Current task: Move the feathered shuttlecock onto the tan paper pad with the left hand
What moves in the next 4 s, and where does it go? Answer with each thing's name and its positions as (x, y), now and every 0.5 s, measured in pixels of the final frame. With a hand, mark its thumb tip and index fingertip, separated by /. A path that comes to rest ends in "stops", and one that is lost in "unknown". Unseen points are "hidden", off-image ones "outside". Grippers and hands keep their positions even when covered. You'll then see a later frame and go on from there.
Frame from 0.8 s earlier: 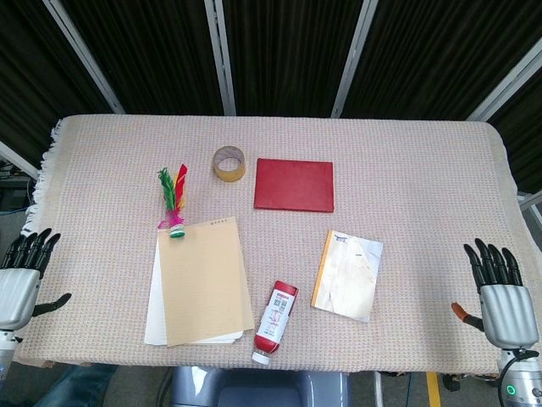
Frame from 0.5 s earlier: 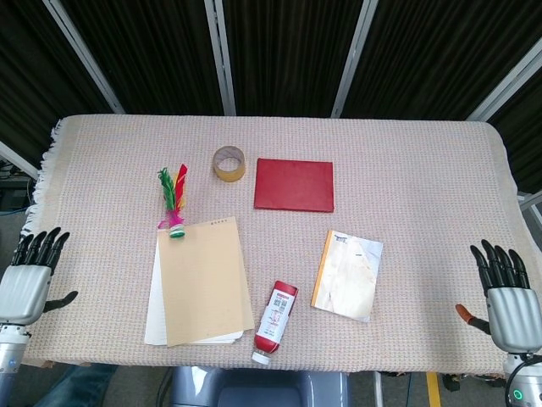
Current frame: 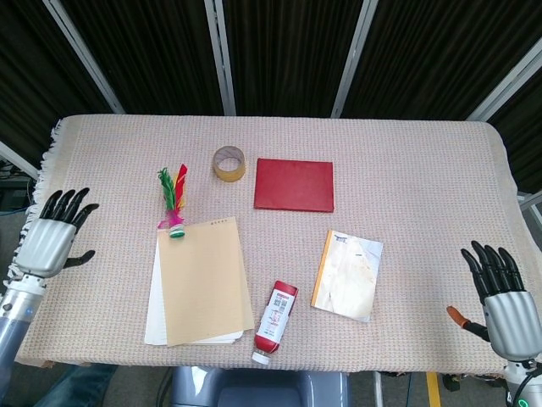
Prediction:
feathered shuttlecock: (174, 202) (174, 202) (174, 202) (175, 202) (180, 203) (187, 203) (208, 236) (216, 269) (214, 276)
left robot hand: (94, 252)/(98, 205) (122, 211)/(131, 176) (158, 211)/(172, 180) (164, 208)/(176, 179) (170, 204)/(181, 181) (175, 210)/(186, 184) (197, 234)/(211, 214) (212, 263)/(229, 251) (209, 275)/(235, 257)
right robot hand: (448, 308)/(462, 249) (447, 302)/(463, 246) (456, 298)/(477, 242) (455, 295)/(474, 239) (455, 292)/(474, 236) (455, 290)/(474, 234) (452, 291)/(473, 235) (453, 292)/(475, 236) (454, 293)/(476, 237)

